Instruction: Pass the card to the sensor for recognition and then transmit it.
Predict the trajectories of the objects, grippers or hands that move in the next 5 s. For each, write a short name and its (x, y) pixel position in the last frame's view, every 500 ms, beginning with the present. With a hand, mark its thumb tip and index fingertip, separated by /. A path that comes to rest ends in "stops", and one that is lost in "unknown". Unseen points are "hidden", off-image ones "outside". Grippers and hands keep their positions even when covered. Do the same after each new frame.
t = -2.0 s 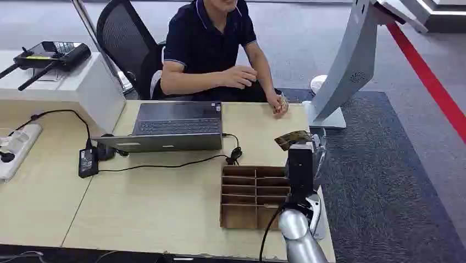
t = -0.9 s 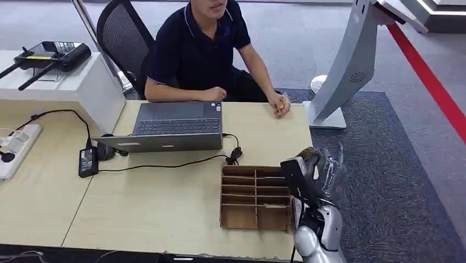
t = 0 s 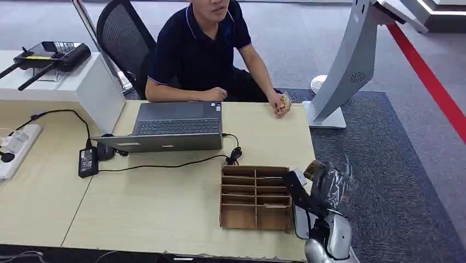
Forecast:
dark gold card: (315, 171) (310, 181) (305, 195) (305, 195) (305, 192) (303, 179) (311, 153) (325, 127) (306, 117) (257, 131) (239, 142)
light gold patterned card: (275, 206) (275, 206) (273, 208) (274, 204) (274, 201) (272, 197) (272, 193) (272, 193) (272, 193) hidden hidden
stack of gold cards: (283, 102) (283, 102) (283, 102) (282, 104) (283, 105) (284, 104) (288, 102) (297, 99) (291, 101) (270, 105) (248, 136)
robot hand: (318, 172)/(323, 166) (313, 182)/(318, 176) (308, 195)/(313, 187) (308, 194)/(313, 187) (308, 191)/(313, 184) (307, 179)/(311, 172) (317, 156)/(321, 149) (335, 130)/(339, 122) (318, 118)/(318, 111) (266, 130)/(264, 122) (247, 139)/(244, 132)
human hand on the right: (281, 107)/(277, 113) (281, 107)/(277, 113) (281, 107)/(277, 114) (280, 109)/(276, 116) (281, 109)/(276, 117) (281, 109)/(277, 116) (285, 110)/(283, 118) (291, 116)/(295, 123) (285, 119)/(291, 126) (262, 109)/(269, 121) (235, 136)/(238, 151)

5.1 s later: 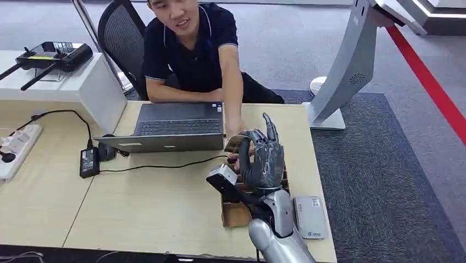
dark gold card: (237, 143) (243, 125) (249, 106) (252, 65) (247, 70) (234, 60) (228, 55) hidden hidden hidden hidden
stack of gold cards: (243, 143) (247, 125) (251, 107) (256, 70) (251, 70) (238, 60) (230, 56) hidden hidden hidden hidden
robot hand: (245, 141)/(242, 134) (246, 145)/(257, 125) (246, 149)/(272, 117) (250, 155)/(284, 116) (255, 158)/(283, 117) (261, 161)/(276, 117) (267, 163)/(269, 117) (263, 171)/(257, 126) (258, 181)/(244, 137) (255, 189)/(239, 144) (253, 193)/(238, 149)
human hand on the left: (224, 93)/(228, 97) (224, 93)/(228, 96) (224, 92)/(229, 96) (221, 86)/(224, 91) (195, 97)/(191, 105) (191, 101)/(186, 111) (191, 100)/(187, 111) (211, 93)/(209, 103) (234, 84)/(235, 93) (239, 76)/(241, 84) (238, 75)/(242, 82)
human hand on the right: (230, 144)/(231, 158) (235, 128)/(240, 138) (240, 112)/(249, 118) (246, 73)/(253, 78) (246, 68)/(250, 75) (232, 58)/(239, 65) (218, 48)/(224, 58) (223, 62)/(227, 71) (229, 79)/(234, 87) (234, 77)/(236, 86) (234, 75)/(236, 85)

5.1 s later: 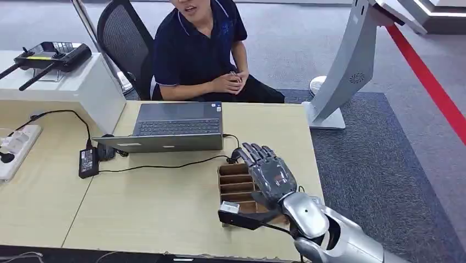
robot hand: (253, 194)/(238, 150) (256, 190)/(245, 146) (259, 186)/(250, 143) (262, 183)/(254, 140) (267, 181)/(262, 139) (277, 181)/(274, 139) (280, 180)/(278, 139) (280, 178)/(279, 137) (278, 175)/(276, 132) (277, 173)/(275, 133) (277, 171)/(274, 135)
human hand on the left: (237, 75)/(242, 81) (234, 72)/(239, 78) (234, 73)/(238, 79) (237, 80)/(240, 87) (237, 88)/(239, 95) (232, 94)/(234, 101) stops
human hand on the right: (234, 74)/(236, 85) (230, 70)/(233, 85) (229, 71)/(232, 86) (232, 78)/(235, 90) (237, 88)/(240, 97) (245, 100)/(249, 105) stops

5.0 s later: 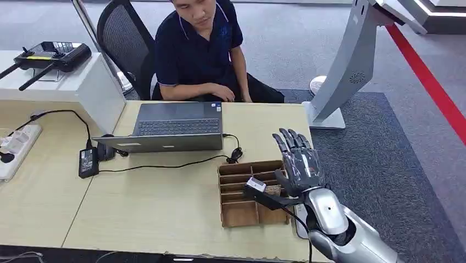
robot hand: (277, 171)/(274, 135) (277, 170)/(273, 140) (277, 171)/(273, 145) (277, 173)/(272, 149) (276, 175)/(271, 152) (277, 176)/(271, 151) (277, 179)/(271, 153) (277, 181)/(271, 155) (274, 183)/(269, 157) (270, 184)/(265, 157) (265, 185)/(261, 158)

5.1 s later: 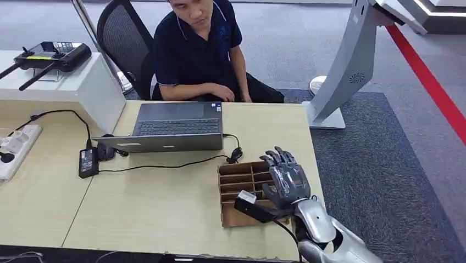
thin gold card: (271, 172) (271, 172) (271, 172) (271, 172) (271, 172) (271, 172) (271, 172) (271, 172) (272, 172) (273, 170) (283, 157)
robot hand: (264, 185)/(261, 158) (265, 185)/(262, 156) (267, 184)/(264, 155) (264, 184)/(261, 154) (261, 183)/(258, 154) (262, 182)/(259, 154) (264, 180)/(261, 155) (266, 179)/(263, 155) (268, 177)/(265, 158) (270, 173)/(268, 163) (280, 160)/(279, 153)

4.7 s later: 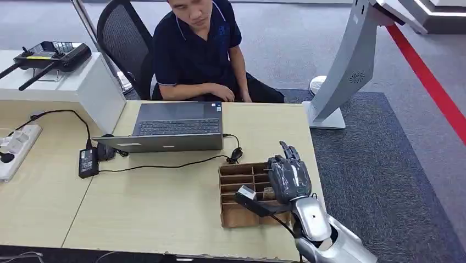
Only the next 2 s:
dark gold card: hidden hidden (275, 89) (288, 98) (273, 122)
thin gold card: (274, 170) (289, 149) (305, 127) (291, 129) (277, 137)
stack of gold cards: hidden hidden (275, 89) (288, 97) (273, 122)
robot hand: (271, 172)/(269, 166) (287, 151)/(285, 145) (302, 131)/(301, 125) (288, 132)/(286, 127) (275, 139)/(275, 133)
human hand on the right: (245, 100)/(249, 105) (257, 93)/(263, 99) (269, 86)/(277, 93) (276, 98)/(289, 118) (261, 136)/(280, 130)

